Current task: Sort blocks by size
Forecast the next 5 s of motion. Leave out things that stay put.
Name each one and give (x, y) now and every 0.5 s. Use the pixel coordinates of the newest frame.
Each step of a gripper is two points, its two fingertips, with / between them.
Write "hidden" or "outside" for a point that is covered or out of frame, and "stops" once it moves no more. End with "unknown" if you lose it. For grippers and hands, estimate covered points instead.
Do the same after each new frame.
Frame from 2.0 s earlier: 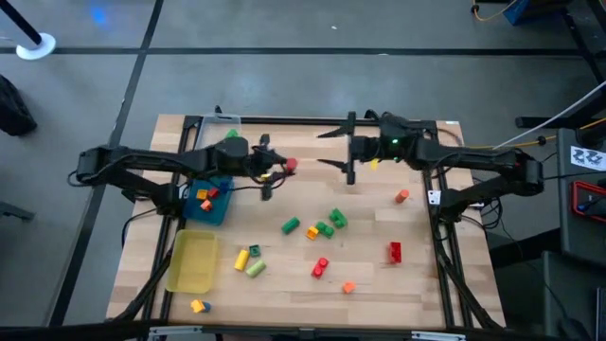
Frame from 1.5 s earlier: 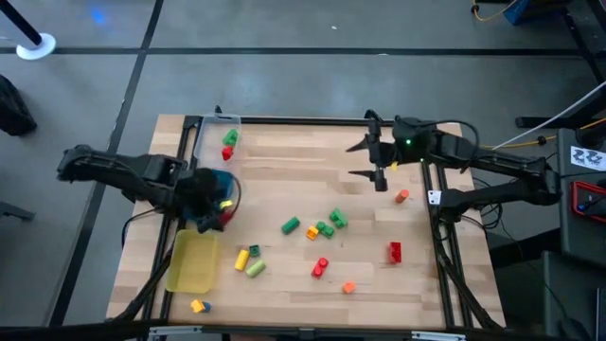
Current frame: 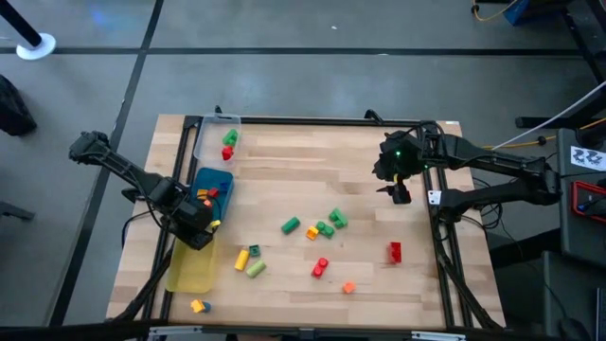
dark green cylinder block: (291, 225) (291, 225) (291, 225) (291, 225) (289, 226) (283, 228) (278, 229) (250, 237) (207, 248) (190, 253) (190, 255)
robot's left gripper: (190, 244)/(196, 249) (189, 247)/(198, 252) (237, 242)/(243, 242) (277, 214)/(282, 220) (284, 216)/(289, 224) (287, 223)/(291, 232) (287, 224)/(289, 230) (220, 242)/(223, 248) (182, 243)/(190, 248) (187, 243)/(195, 250) (235, 236)/(240, 242)

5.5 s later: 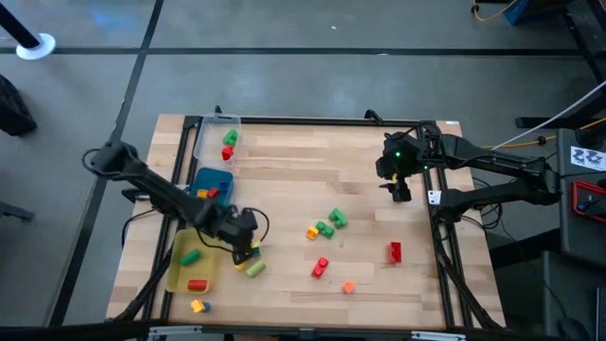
robot's left gripper: (248, 234)/(251, 244) (256, 241)/(258, 252) (255, 246)/(256, 257) (258, 243)/(259, 251) (240, 216)/(242, 223) (202, 197)/(209, 203) (202, 196)/(209, 201) (206, 193)/(213, 198) (207, 192)/(215, 198) (208, 189)/(219, 196) (215, 189)/(225, 196)
robot's right gripper: (380, 186)/(377, 169) (380, 187)/(377, 169) (380, 186)/(377, 169) (380, 186)/(377, 169) (379, 186)/(376, 168) (369, 193)/(366, 176) (357, 212)/(352, 195) (359, 227)/(354, 209) (357, 233)/(353, 215) (353, 235)/(350, 218) (347, 232)/(347, 215)

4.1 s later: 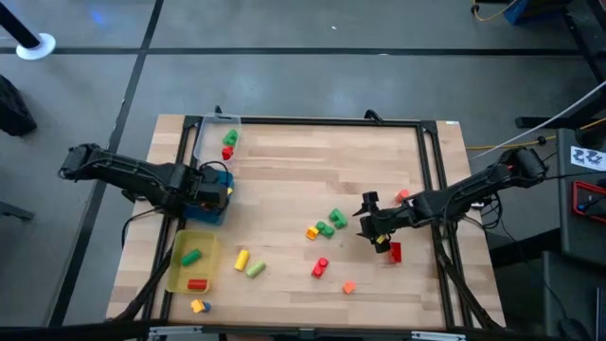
large green stepped brick: (338, 219) (338, 219) (338, 219) (336, 216) (340, 209) (332, 209) (313, 206) (301, 202) (298, 203) stops
robot's left gripper: (207, 192)/(215, 197) (209, 189)/(220, 196) (215, 189)/(226, 196) (216, 189)/(226, 196) (236, 187)/(245, 195) (265, 179)/(271, 189) (290, 181)/(294, 193) (298, 195)/(298, 208) (301, 191)/(300, 205) (301, 197)/(300, 210) (306, 200)/(305, 210)
robot's right gripper: (357, 233)/(353, 216) (351, 234)/(349, 216) (346, 232)/(345, 215) (343, 223)/(344, 214) (343, 219)/(343, 218) (336, 218)/(336, 218) (319, 214)/(319, 214) (307, 209)/(307, 209) (301, 212)/(301, 212) stops

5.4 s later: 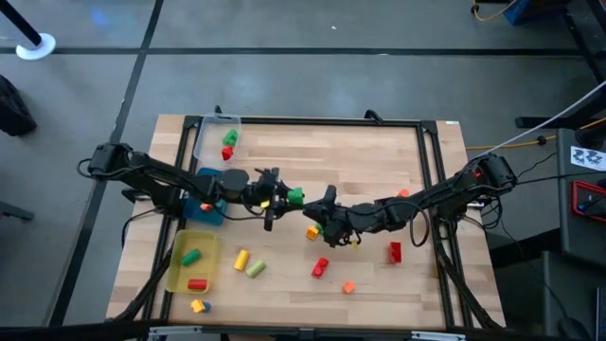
large green stepped brick: (295, 198) (266, 139) (226, 124) (215, 149) stops
robot's left gripper: (304, 195)/(304, 203) (273, 139)/(276, 145) (224, 125)/(231, 128) (214, 128)/(226, 132) (215, 130)/(227, 134) (217, 131)/(229, 135) stops
robot's right gripper: (303, 214)/(302, 208) (318, 197)/(316, 190) (347, 204)/(342, 195) (375, 196)/(371, 185) (397, 193)/(396, 182) (398, 191)/(398, 181) (402, 195)/(401, 185) (402, 198)/(401, 188) (403, 199)/(402, 190) stops

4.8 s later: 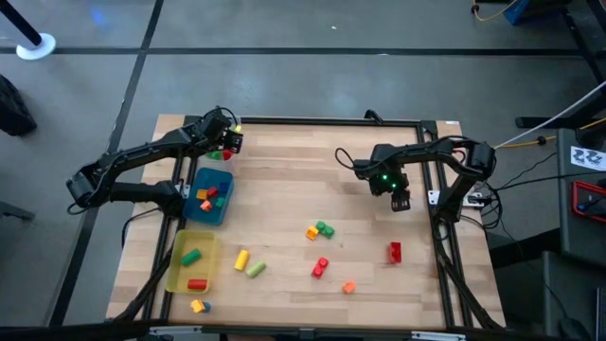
orange cylinder block: hidden hidden hidden hidden (302, 188) (297, 188) (294, 190) (293, 190) (266, 207) (214, 238) (194, 247)
robot's left gripper: (217, 131)/(229, 135) (234, 132)/(244, 138) (263, 151)/(268, 162) (281, 161)/(283, 173) (298, 173)/(300, 186) (299, 185)/(301, 197) (299, 186)/(300, 197) (299, 188)/(300, 194) (269, 208)/(269, 214) (207, 246)/(211, 247) (188, 247)/(194, 249)
robot's right gripper: (405, 199)/(404, 193) (392, 197)/(390, 190) (343, 174)/(342, 166) (311, 174)/(310, 166) (305, 191)/(302, 183) (305, 192)/(302, 184) (299, 194)/(296, 186) (300, 195)/(295, 182) (316, 192)/(308, 177) (322, 190)/(313, 174) (327, 191)/(318, 176)

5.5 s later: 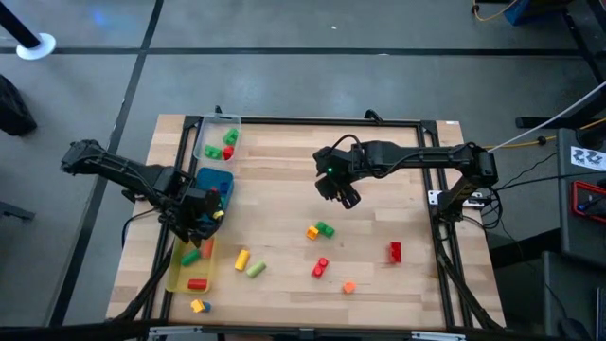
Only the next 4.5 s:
yellow cylinder block: (241, 260) (241, 260) (241, 260) (241, 260) (241, 260) (241, 260) (241, 260) (241, 260) (236, 260) (223, 261)
robot's left gripper: (188, 243)/(198, 247) (194, 243)/(202, 247) (236, 227)/(243, 229) (261, 239)/(266, 243) (240, 242)/(248, 248) (235, 253)/(244, 259) (241, 256)/(250, 262) (241, 254)/(249, 262) (247, 252)/(251, 256) (227, 258)/(231, 261)
robot's right gripper: (327, 191)/(318, 176) (334, 193)/(325, 178) (334, 193)/(325, 178) (334, 193)/(325, 178) (334, 193)/(325, 178) (334, 193)/(325, 178) (334, 193)/(325, 178) (337, 193)/(327, 179) (362, 189)/(351, 174) (367, 199)/(361, 183)

